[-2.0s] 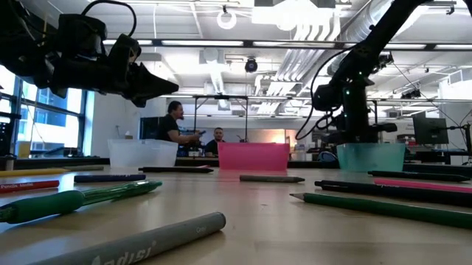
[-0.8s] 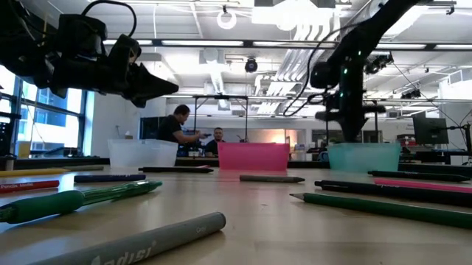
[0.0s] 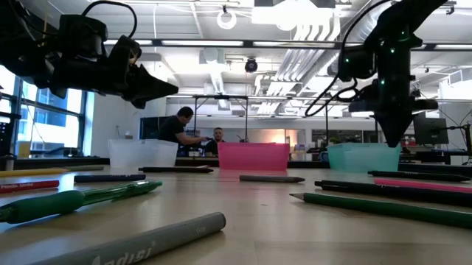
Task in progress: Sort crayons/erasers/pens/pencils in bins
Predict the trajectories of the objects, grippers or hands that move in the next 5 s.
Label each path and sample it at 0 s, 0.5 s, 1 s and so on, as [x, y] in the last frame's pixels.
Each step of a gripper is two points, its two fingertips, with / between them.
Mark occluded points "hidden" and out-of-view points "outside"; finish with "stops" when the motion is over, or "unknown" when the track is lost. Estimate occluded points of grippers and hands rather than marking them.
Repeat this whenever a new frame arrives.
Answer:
black pen: [419, 176] [419, 176] [419, 176] [419, 176] [419, 176] [412, 170] [393, 157] [375, 143] [307, 111] [258, 116] hidden
robot's right gripper: [393, 147]/[393, 147] [384, 146]/[385, 146] [387, 145]/[387, 145] [370, 123]/[370, 123] [385, 139]/[391, 139] [403, 174]/[410, 173] [411, 183]/[413, 183] [372, 151]/[373, 151] [299, 110]/[300, 110] [254, 115]/[254, 115] [252, 152]/[252, 152]

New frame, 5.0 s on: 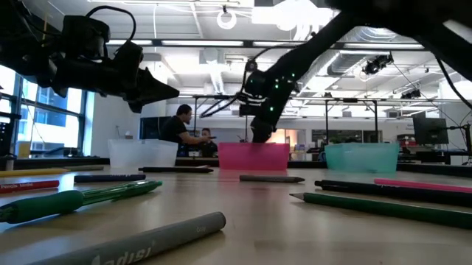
robot's left gripper: [179, 93]/[179, 93] [179, 93]/[179, 93] [179, 94]/[179, 94] [176, 102]/[176, 102] [176, 106]/[176, 106] [169, 134]/[169, 134] [117, 135]/[118, 134] [109, 162]/[112, 162] [119, 172]/[121, 171] [113, 186]/[113, 188] [116, 182]/[116, 182]
robot's right gripper: [252, 152]/[252, 152] [252, 157]/[252, 156] [254, 145]/[255, 144] [243, 115]/[243, 115] [250, 109]/[250, 109] [281, 100]/[281, 100] [288, 97]/[288, 97] stops

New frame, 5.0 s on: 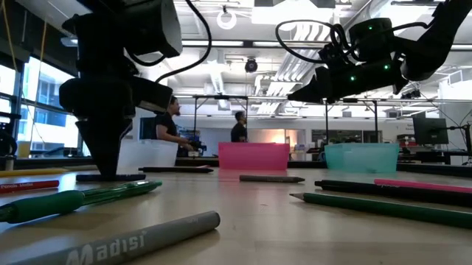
dark blue crayon: [111, 177] [135, 130] [153, 110] hidden hidden hidden hidden hidden hidden hidden hidden
robot's left gripper: [116, 182]/[116, 182] [143, 128]/[143, 128] [152, 113]/[152, 113] [149, 141]/[149, 141] [147, 155]/[147, 155] [144, 157]/[147, 157] [160, 125]/[160, 125] [175, 88]/[175, 88] [159, 58]/[159, 58] [134, 45]/[134, 45] [108, 40]/[108, 40]
robot's right gripper: [288, 98]/[288, 98] [288, 98]/[288, 98] [288, 98]/[288, 98] [288, 98]/[288, 98] [288, 99]/[288, 99] [288, 99]/[288, 99] [288, 99]/[288, 99] [288, 99]/[288, 99] [291, 116]/[291, 116] [293, 125]/[293, 125] [310, 109]/[312, 114]

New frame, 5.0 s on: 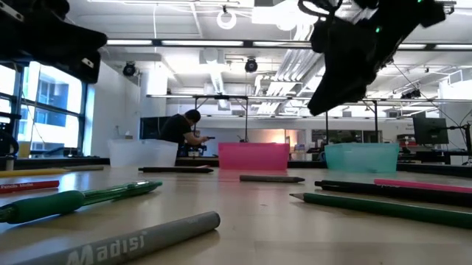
green pencil: [388, 209] [388, 209] [388, 209] [388, 209] [390, 209] [388, 189] [371, 136] [350, 111] [323, 120] [325, 117] [340, 119]
robot's left gripper: [108, 40]/[108, 40] [98, 40]/[98, 40] [110, 47]/[110, 47] [117, 53]/[117, 53] stops
robot's right gripper: [310, 109]/[312, 114] [317, 97]/[322, 104] [318, 107]/[325, 118] [332, 182]/[344, 179] [322, 218]/[332, 214] [322, 207]/[322, 207] [291, 123]/[292, 123] [297, 114]/[298, 114] [286, 121]/[287, 121] [306, 115]/[306, 115] [327, 120]/[327, 120]

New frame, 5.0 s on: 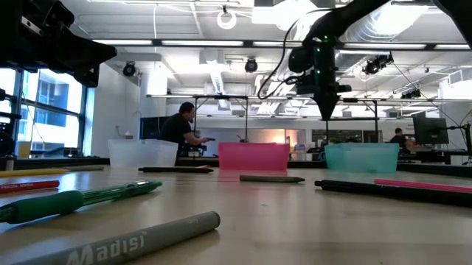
green pencil: [340, 119] [340, 119] [341, 120] [349, 138] hidden hidden hidden hidden hidden hidden hidden
robot's left gripper: [117, 53]/[117, 53] [117, 53]/[117, 53] [117, 53]/[117, 53] [117, 53]/[117, 53] [117, 53]/[117, 53] [117, 53]/[117, 53] [117, 53]/[117, 53] [117, 53]/[117, 53] [117, 53]/[117, 53] [118, 48]/[117, 48] [126, 61]/[126, 61]
robot's right gripper: [327, 120]/[327, 120] [327, 120]/[327, 120] [329, 120]/[329, 120] [331, 125]/[331, 125] [339, 155]/[339, 155] [335, 156]/[340, 156] [333, 136]/[339, 135] [291, 108]/[291, 108] [277, 123]/[277, 123] [302, 117]/[302, 117] [412, 148]/[412, 148]

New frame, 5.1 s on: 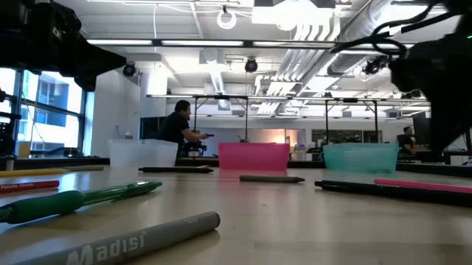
dark crayon: hidden hidden hidden hidden [386, 136] [308, 96] [288, 65] [280, 48] [274, 35] [275, 26] [277, 23]
robot's left gripper: [127, 61]/[127, 61] [129, 51]/[129, 51] [129, 48]/[129, 48] [130, 51]/[130, 51] [137, 54]/[137, 54] [148, 59]/[148, 59] [175, 54]/[175, 54] [218, 37]/[218, 36] [257, 43]/[258, 32] [278, 34]/[280, 22] [278, 31]/[278, 31]
robot's right gripper: [437, 152]/[437, 152] outside outside outside [445, 155]/[445, 155] [300, 89]/[300, 90] [286, 61]/[286, 62] [275, 40]/[274, 41] [274, 27]/[274, 27] [276, 19]/[275, 20] [277, 16]/[275, 20]

